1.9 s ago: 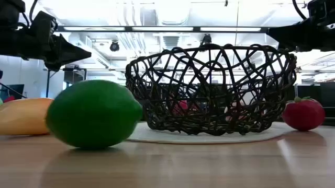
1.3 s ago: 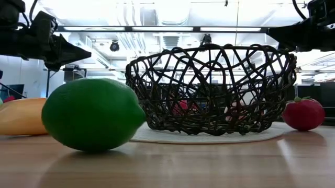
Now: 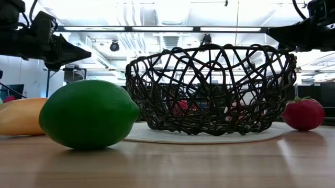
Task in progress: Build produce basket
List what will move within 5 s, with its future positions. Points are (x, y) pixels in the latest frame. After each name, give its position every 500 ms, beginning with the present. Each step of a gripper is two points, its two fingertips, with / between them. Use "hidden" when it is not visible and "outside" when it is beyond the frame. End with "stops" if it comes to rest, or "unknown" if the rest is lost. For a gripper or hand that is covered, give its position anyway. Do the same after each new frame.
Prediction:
celery bunch: hidden hidden hidden hidden hidden hidden hidden hidden (66, 75) (106, 33) (167, 36)
robot's left gripper: (91, 61)/(91, 61) (94, 45)/(94, 45) (99, 32)/(101, 32) (88, 59)/(98, 57) (74, 98)/(84, 98) (69, 113)/(85, 116) (69, 124)/(79, 126) (65, 108)/(68, 109) (82, 72)/(84, 72) (125, 27)/(126, 25) (196, 18)/(198, 17)

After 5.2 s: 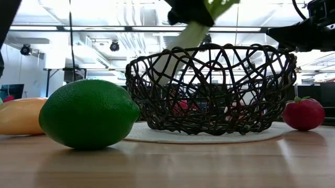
celery bunch: (191, 38) (201, 71) (195, 82) (195, 84) stops
black woven basket: (211, 90) (202, 90) (184, 91) stops
round white placemat: (204, 132) (193, 132) (177, 131) stops
robot's left gripper: (213, 27)/(214, 26) (213, 73)/(215, 73) (207, 86)/(209, 87) (208, 80)/(213, 80) (194, 48)/(199, 43) (150, 51)/(156, 44) (101, 73)/(109, 66) (42, 72)/(50, 68) outside outside outside
robot's right gripper: (272, 44)/(272, 44) (272, 44)/(272, 44) (272, 44)/(272, 44) (272, 44)/(272, 44) (272, 44)/(272, 44) (272, 44)/(272, 44) (272, 42)/(272, 42) (272, 37)/(272, 37) (267, 41)/(267, 41) stops

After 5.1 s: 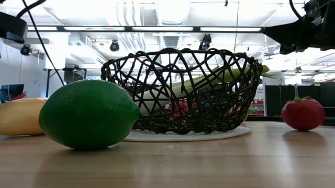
round light green cabbage: (0, 104) (0, 101) (29, 59) (121, 32) (184, 62) (203, 95) (212, 101) (216, 102) (220, 102) stops
robot's left gripper: outside outside (5, 43)/(5, 43) (128, 11)/(128, 11) (194, 49)/(194, 49) (204, 81)/(204, 81) (208, 84)/(208, 84) (213, 75)/(214, 73) (181, 56)/(184, 51) (143, 49)/(143, 44) (142, 61)/(142, 57)
robot's right gripper: (267, 42)/(267, 42) (267, 42)/(267, 42) (267, 42)/(267, 42) (266, 43)/(266, 43) (266, 44)/(266, 44) (264, 49)/(264, 49) (264, 56)/(264, 56) (264, 60)/(264, 60) (265, 68)/(265, 68) (273, 61)/(273, 61) outside

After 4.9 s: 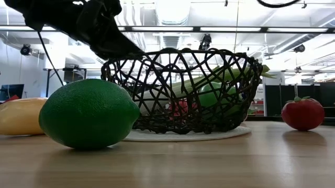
watermelon slice: hidden hidden hidden hidden hidden (224, 4) (174, 48) (169, 86) (171, 102) stops
robot's left gripper: (142, 58)/(142, 54) (145, 67)/(144, 63) (144, 69)/(143, 67) (142, 70)/(141, 67) (142, 70)/(140, 67) (132, 32)/(128, 25) (106, 57)/(101, 51) stops
robot's right gripper: outside outside outside outside outside outside/(242, 5) (167, 57)/(168, 59) (169, 105)/(171, 106) (167, 110)/(170, 111) (167, 85)/(170, 88) (259, 37)/(257, 46)

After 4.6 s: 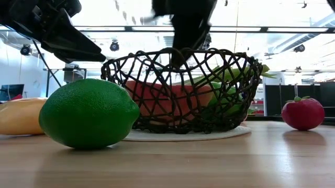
red tomato: (303, 114) (303, 114) (303, 114) (303, 114) (303, 114) (304, 114) (312, 114) (279, 79) (207, 33) (190, 70) (178, 95)
robot's left gripper: (104, 58)/(100, 51) (104, 58)/(100, 51) (105, 58)/(103, 52) (106, 57)/(103, 50) (106, 56)/(104, 50) (106, 56)/(104, 50) (107, 55)/(104, 48) (106, 58)/(102, 51) (103, 63)/(100, 57) (92, 70)/(86, 64) (92, 70)/(86, 63)
robot's right gripper: (172, 70)/(175, 72) (296, 33)/(291, 46) outside (334, 122)/outside (299, 114)/(304, 113) (295, 115)/(300, 112) (306, 127)/(308, 123) (292, 61)/(292, 73) (188, 37)/(190, 47) (167, 97)/(167, 97) (167, 109)/(167, 105)

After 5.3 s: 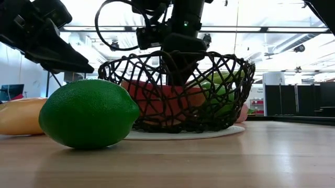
dark green cucumber: hidden hidden hidden hidden hidden hidden hidden hidden hidden (96, 65) (126, 39)
robot's left gripper: (92, 70)/(87, 63) (92, 69)/(87, 63) (93, 64)/(89, 58) (87, 42)/(84, 34) (75, 57)/(76, 49) (52, 83)/(65, 81) (66, 99)/(84, 101) (68, 112)/(85, 117) (71, 103)/(81, 107) (96, 64)/(98, 59) (149, 58)/(149, 53)
robot's right gripper: (167, 108)/(166, 103) (161, 95)/(160, 92) (172, 58)/(175, 56) (212, 33)/(218, 43) (221, 57)/(225, 62) (222, 57)/(226, 60) (228, 54)/(232, 56) (231, 51)/(234, 55) (240, 56)/(241, 60) (295, 56)/(287, 69) (282, 56)/(281, 66)

